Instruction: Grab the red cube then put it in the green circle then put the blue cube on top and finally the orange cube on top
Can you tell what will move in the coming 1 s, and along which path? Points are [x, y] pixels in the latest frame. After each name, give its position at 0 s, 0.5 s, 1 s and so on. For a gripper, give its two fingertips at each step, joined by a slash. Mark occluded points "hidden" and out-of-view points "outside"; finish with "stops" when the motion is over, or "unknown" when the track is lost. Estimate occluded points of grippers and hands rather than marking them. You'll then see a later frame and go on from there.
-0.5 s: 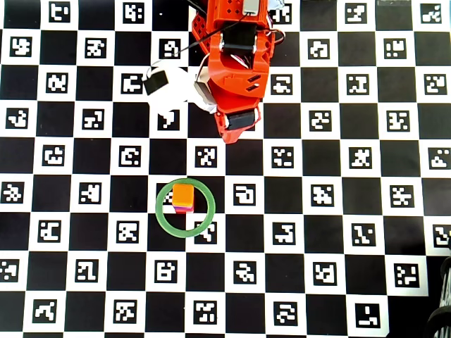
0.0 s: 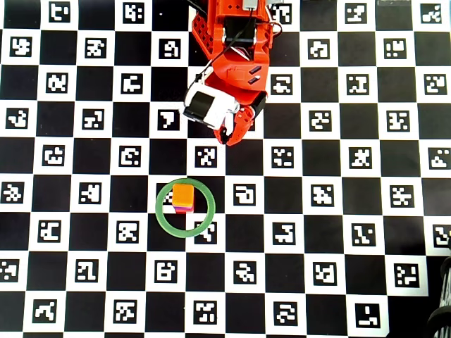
red robot gripper: [223, 144]/[229, 145] [225, 133]/[231, 133] [230, 124]/[237, 124]

